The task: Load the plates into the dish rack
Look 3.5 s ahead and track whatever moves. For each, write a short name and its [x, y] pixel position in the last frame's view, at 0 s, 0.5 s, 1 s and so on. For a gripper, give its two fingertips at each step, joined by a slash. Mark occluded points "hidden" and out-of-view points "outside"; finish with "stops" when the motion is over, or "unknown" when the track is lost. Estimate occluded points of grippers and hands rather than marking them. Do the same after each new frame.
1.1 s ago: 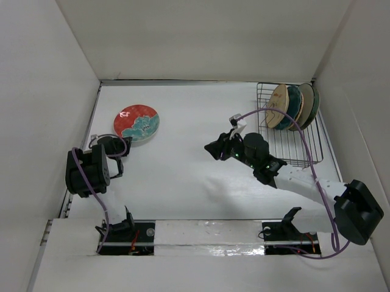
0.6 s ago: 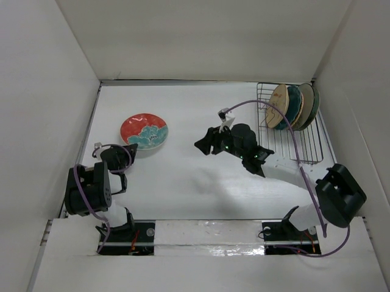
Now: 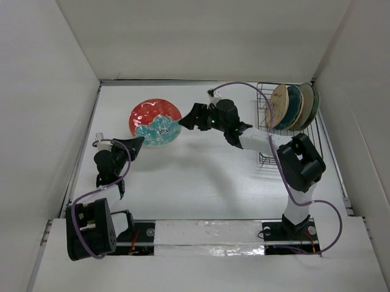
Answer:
red and teal floral plate: [155, 122] [164, 128] [173, 126] [238, 98] [275, 93] [275, 106] [270, 110] [271, 109]
robot's left gripper: [142, 138]/[142, 136] [150, 142]/[150, 141] [152, 142]/[153, 139] [167, 137]/[171, 135] [173, 139]/[184, 146] [165, 143]/[180, 149] [163, 142]/[178, 148] [161, 139]/[178, 145]
robot's right gripper: [179, 122]/[191, 122] [174, 126]/[183, 126] [185, 122]/[185, 122] [255, 93]/[256, 93] [290, 84]/[291, 84] [287, 89]/[288, 89] [278, 95]/[280, 95] [273, 81]/[296, 86]

